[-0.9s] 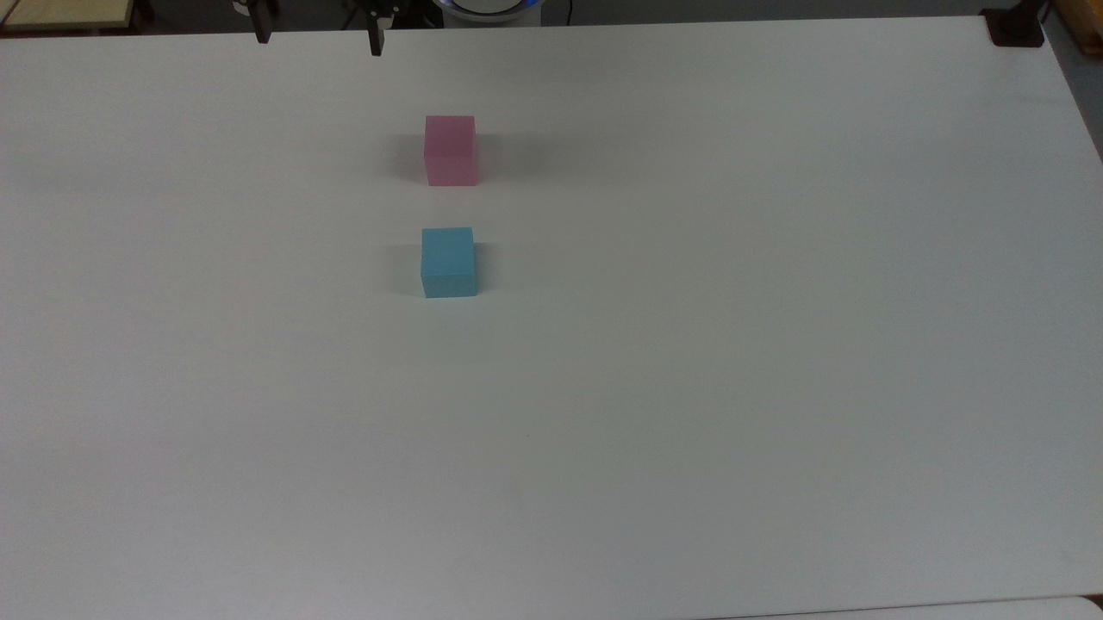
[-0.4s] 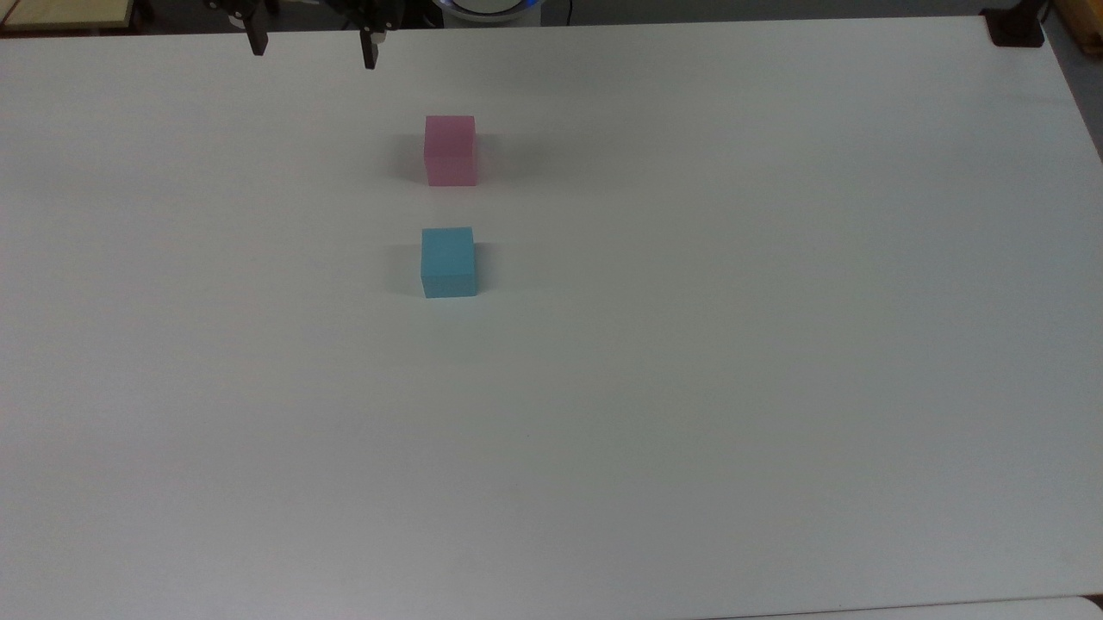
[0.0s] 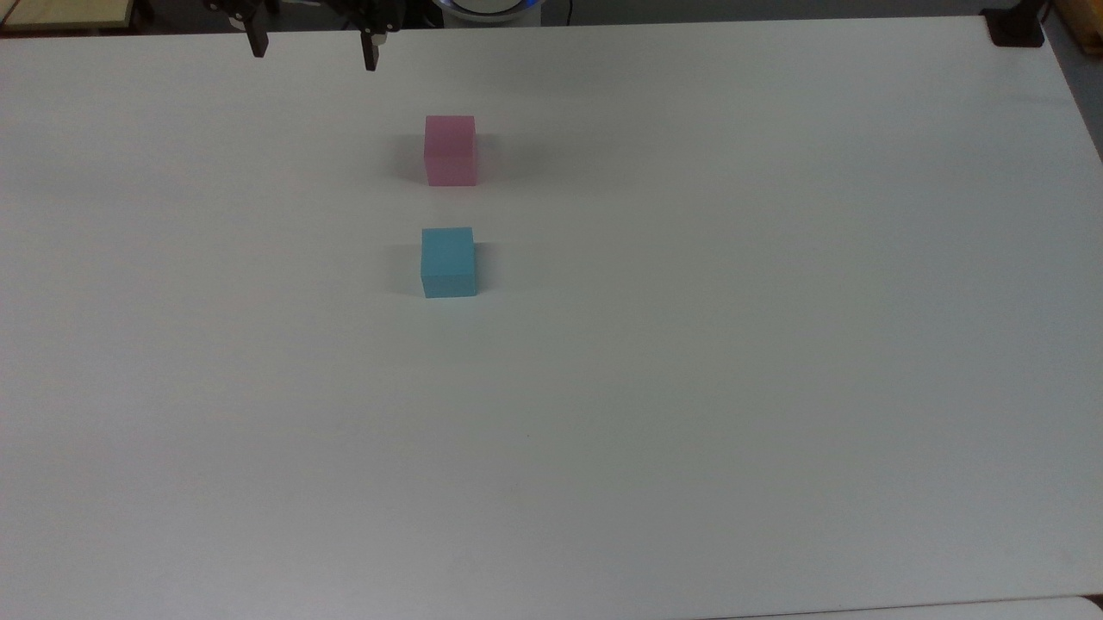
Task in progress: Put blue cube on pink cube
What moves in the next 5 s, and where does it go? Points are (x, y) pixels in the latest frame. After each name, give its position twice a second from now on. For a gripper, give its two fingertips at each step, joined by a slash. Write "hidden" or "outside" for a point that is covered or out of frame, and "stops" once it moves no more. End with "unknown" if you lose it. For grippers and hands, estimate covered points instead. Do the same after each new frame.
blue cube: (448, 262) (448, 262) (448, 262) (448, 262) (448, 262) (448, 262) (448, 262) (448, 262) (435, 242) (430, 151) (444, 88)
black two-finger gripper: (259, 57)/(370, 71) (260, 58)/(372, 71) (267, 61)/(379, 72) (283, 49)/(397, 62) (322, 62)/(430, 73) (350, 151)/(446, 159) (389, 216)/(475, 224) (402, 246)/(477, 256) (403, 234)/(463, 244) (402, 142)/(459, 155) (415, 78)/(473, 92)

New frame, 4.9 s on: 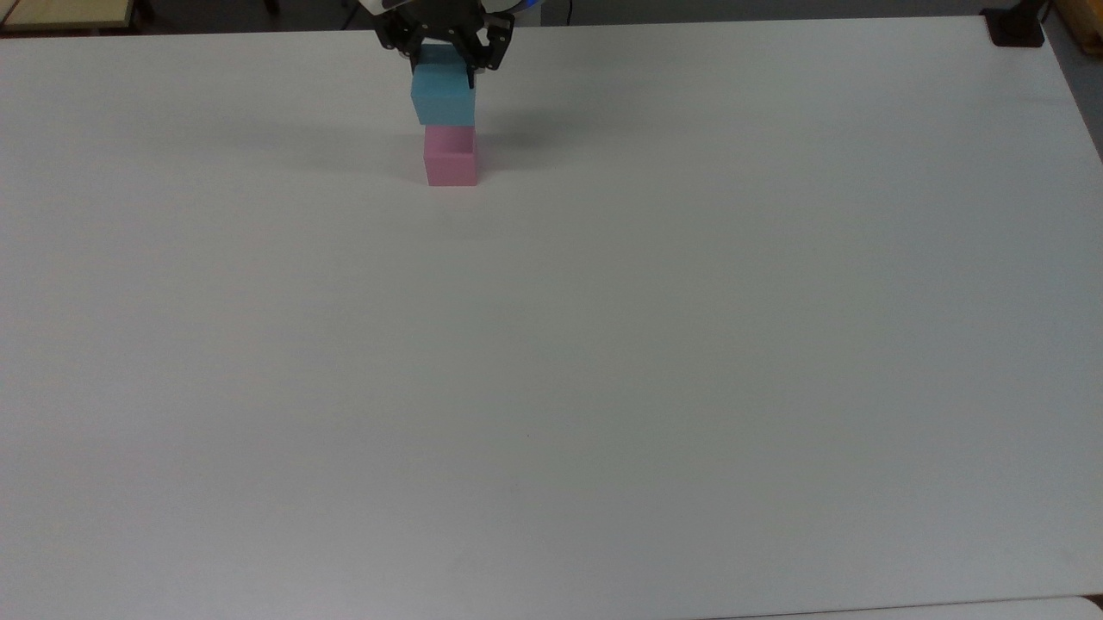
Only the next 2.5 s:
blue cube: (443, 84) (450, 107) stops
black two-finger gripper: (414, 74)/(472, 88) (423, 98)/(477, 110) (413, 102)/(477, 115) (386, 90)/(464, 108) (334, 55)/(424, 79) outside

